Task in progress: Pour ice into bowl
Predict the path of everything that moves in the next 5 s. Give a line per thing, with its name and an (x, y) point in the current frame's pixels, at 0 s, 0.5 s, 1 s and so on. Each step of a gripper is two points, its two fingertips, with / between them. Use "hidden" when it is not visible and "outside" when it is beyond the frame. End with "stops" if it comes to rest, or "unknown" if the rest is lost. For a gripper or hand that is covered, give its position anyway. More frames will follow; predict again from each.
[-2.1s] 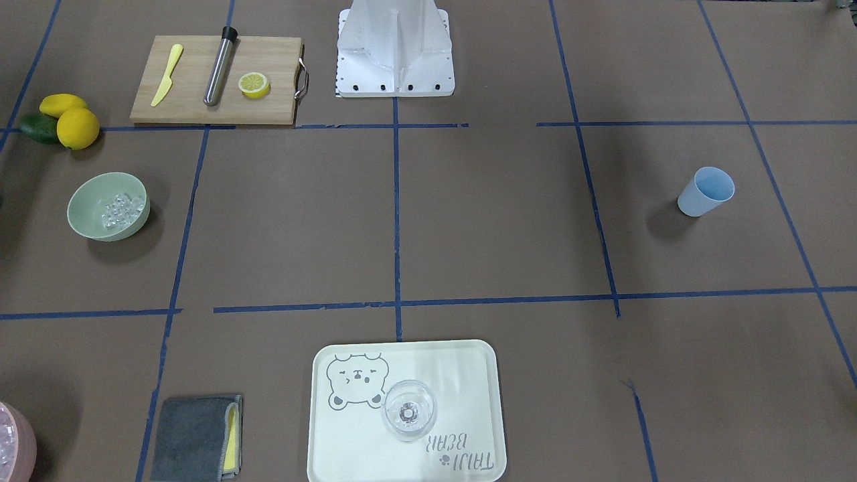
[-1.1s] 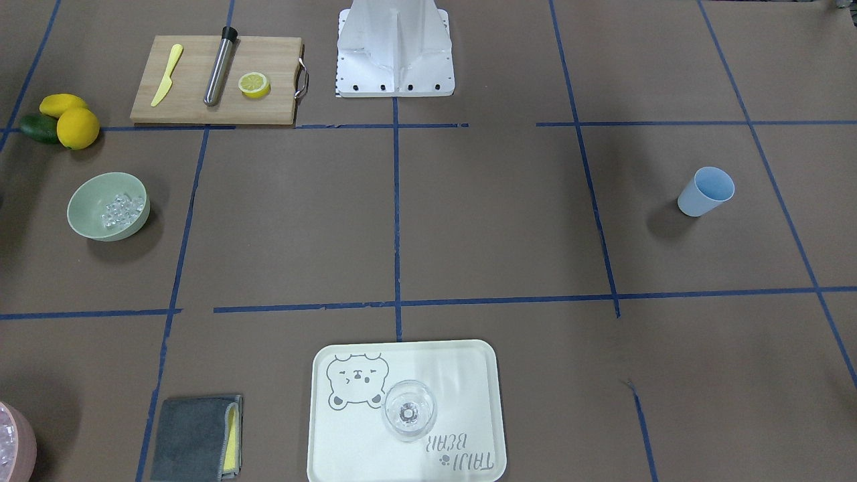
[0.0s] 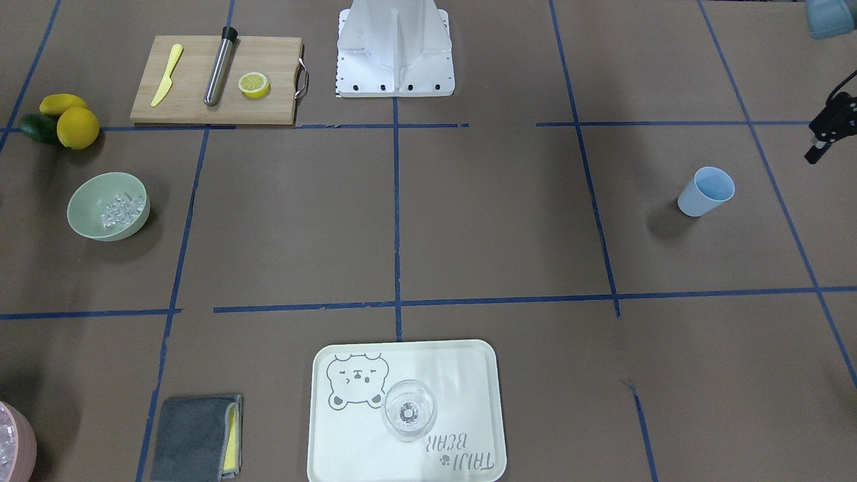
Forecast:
green bowl with ice: (108, 206) (108, 206) (113, 201) (121, 192) (138, 185) (214, 190) (336, 190) (421, 193) (446, 200) (471, 207) (482, 210)
robot's left gripper: outside/(809, 161) (837, 158)/(786, 151) (839, 157)/(788, 151) (835, 157)/(785, 151) (789, 162)/(743, 154) (775, 161)/(729, 150) (763, 163)/(717, 155) (762, 164)/(716, 157) (762, 164)/(716, 156) (761, 163)/(716, 155) (761, 149)/(718, 143)
robot's right gripper: outside (81, 208)/(36, 211) (92, 209)/(51, 211) (88, 207)/(78, 208) (109, 184)/(107, 185) (188, 195)/(186, 195) (330, 185)/(328, 185) (389, 192)/(387, 192) (419, 198)/(417, 198) (446, 206)/(443, 205) (474, 198)/(446, 196)

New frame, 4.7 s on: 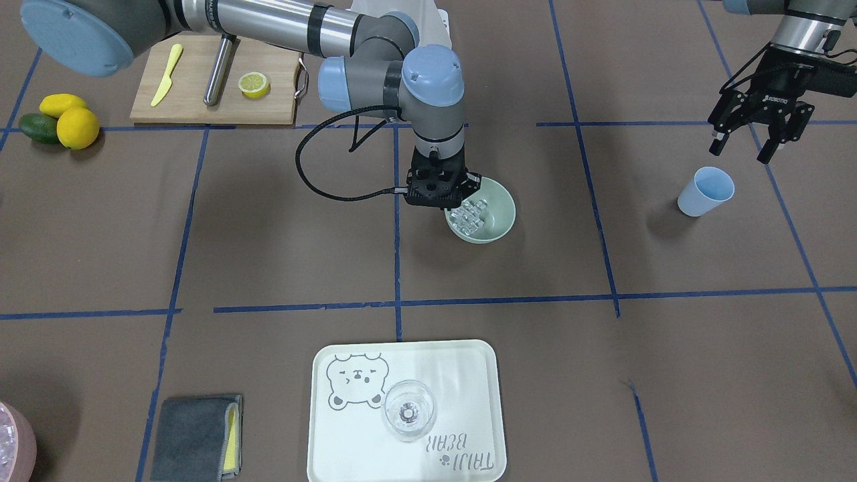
light blue cup: (706, 191) (706, 191) (706, 191) (706, 191) (706, 192) (707, 192) (708, 192) (708, 193) (708, 194) (708, 194) (685, 184)
robot's left gripper: (762, 159)/(717, 152) (748, 147)/(706, 143) (721, 149)/(682, 149) (723, 160)/(684, 161) (724, 176)/(685, 178) (728, 184)/(688, 188) (722, 195)/(683, 199) (729, 197)/(689, 201) (724, 201)/(686, 205) (718, 204)/(688, 207) (703, 198)/(672, 198)
robot's right gripper: (456, 204)/(446, 204) (477, 194)/(436, 191) (452, 192)/(402, 186) (426, 196)/(376, 190) (418, 196)/(368, 190) (420, 194)/(370, 188) (419, 195)/(369, 189) (419, 195)/(368, 189) (417, 195)/(367, 189) (416, 194)/(366, 188) (398, 186)/(347, 182)

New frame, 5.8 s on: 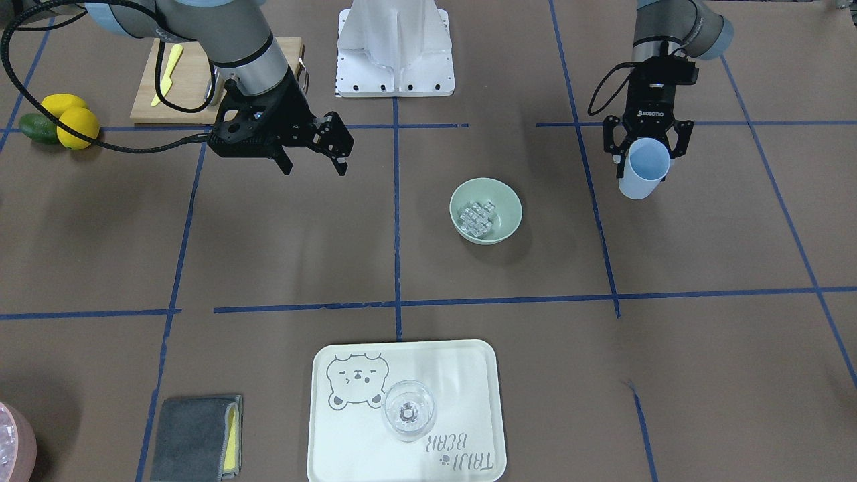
light blue cup: (644, 167) (605, 175) (565, 182) (546, 188) stops
robot's left gripper: (661, 183)/(624, 181) (608, 191)/(571, 188) (578, 199)/(543, 198) (558, 203)/(527, 204) (559, 203)/(537, 207) (563, 203)/(552, 208) (557, 200)/(560, 205) (560, 198)/(573, 203) (559, 196)/(572, 201) (564, 198)/(562, 204) (567, 199)/(550, 205)

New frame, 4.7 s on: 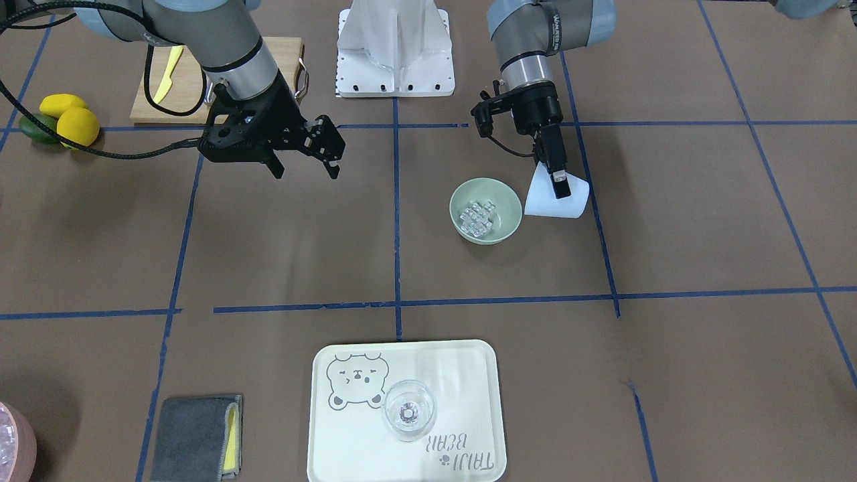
light blue cup: (556, 193) (551, 189) (567, 183) (618, 177) (651, 176) (675, 180) (694, 188) (713, 195) (714, 200) (710, 203) (705, 202)
robot's left gripper: (566, 200)/(558, 205) (567, 197)/(546, 203) (578, 195)/(547, 200) (645, 187)/(607, 190) (678, 187)/(640, 187) (693, 193)/(657, 191) (727, 195)/(691, 193) (729, 209)/(696, 209) (723, 215)/(692, 215) (722, 216)/(692, 217) (714, 215)/(683, 214)

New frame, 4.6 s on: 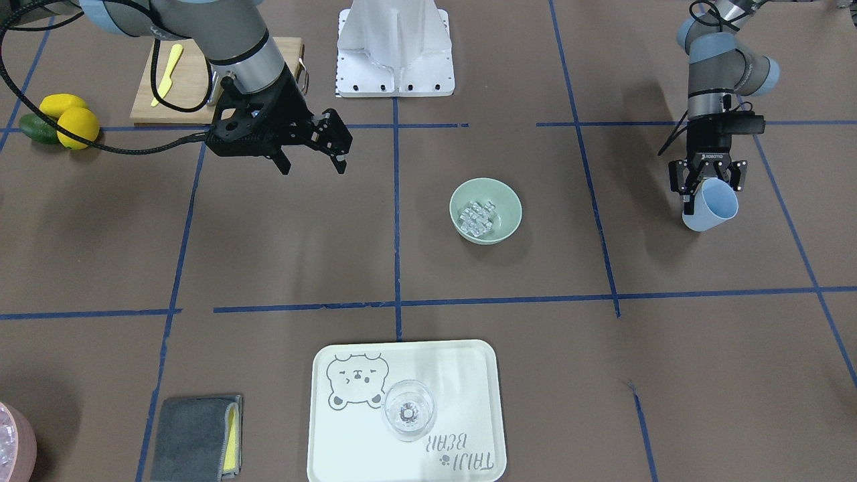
green bowl with ice: (485, 210) (485, 210) (485, 210) (485, 210) (485, 210) (485, 210) (485, 210) (485, 210) (485, 210) (474, 208) (409, 197)
robot's left gripper: (721, 216)/(691, 216) (713, 215)/(683, 214) (713, 208)/(672, 205) (710, 203)/(667, 199) (711, 197)/(670, 193) (715, 178)/(673, 172) (724, 149)/(681, 139) (739, 122)/(694, 108) (767, 125)/(717, 107) (808, 145)/(750, 129) (844, 159)/(780, 144)
robot's right gripper: (340, 170)/(289, 171) (340, 170)/(289, 171) (339, 171)/(288, 172) (339, 171)/(288, 172) (352, 169)/(301, 170) (396, 183)/(346, 182) (451, 204)/(402, 202) (471, 210)/(426, 208) (472, 205)/(430, 205) (460, 207)/(444, 207) (454, 194)/(452, 195)

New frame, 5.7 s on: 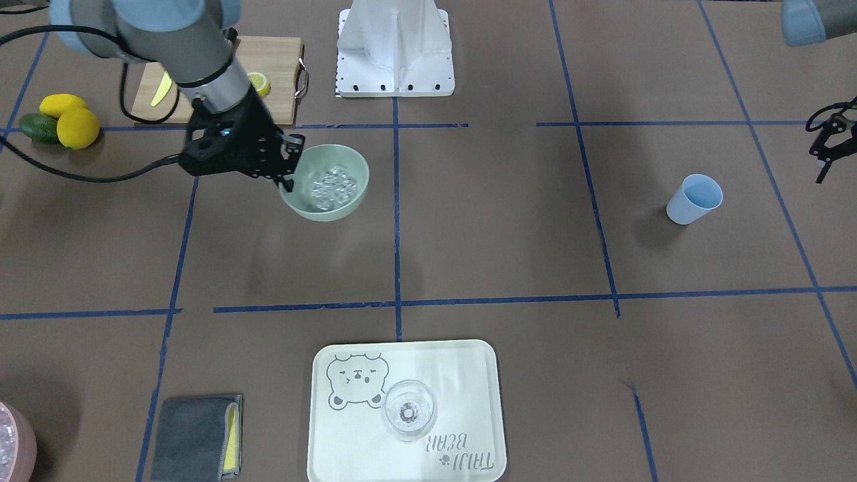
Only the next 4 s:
green bowl with ice: (324, 182) (224, 197) (124, 212) (73, 221) (69, 224) stops
robot's left gripper: outside/(821, 181) outside/(840, 187) outside/(849, 187) outside/(852, 187) outside/(852, 187) outside/(856, 186) outside outside outside
robot's right gripper: (294, 188)/(291, 188) (136, 206)/(133, 206) (53, 220)/(51, 220) (34, 227)/(30, 228) (34, 218)/outside outside outside outside outside

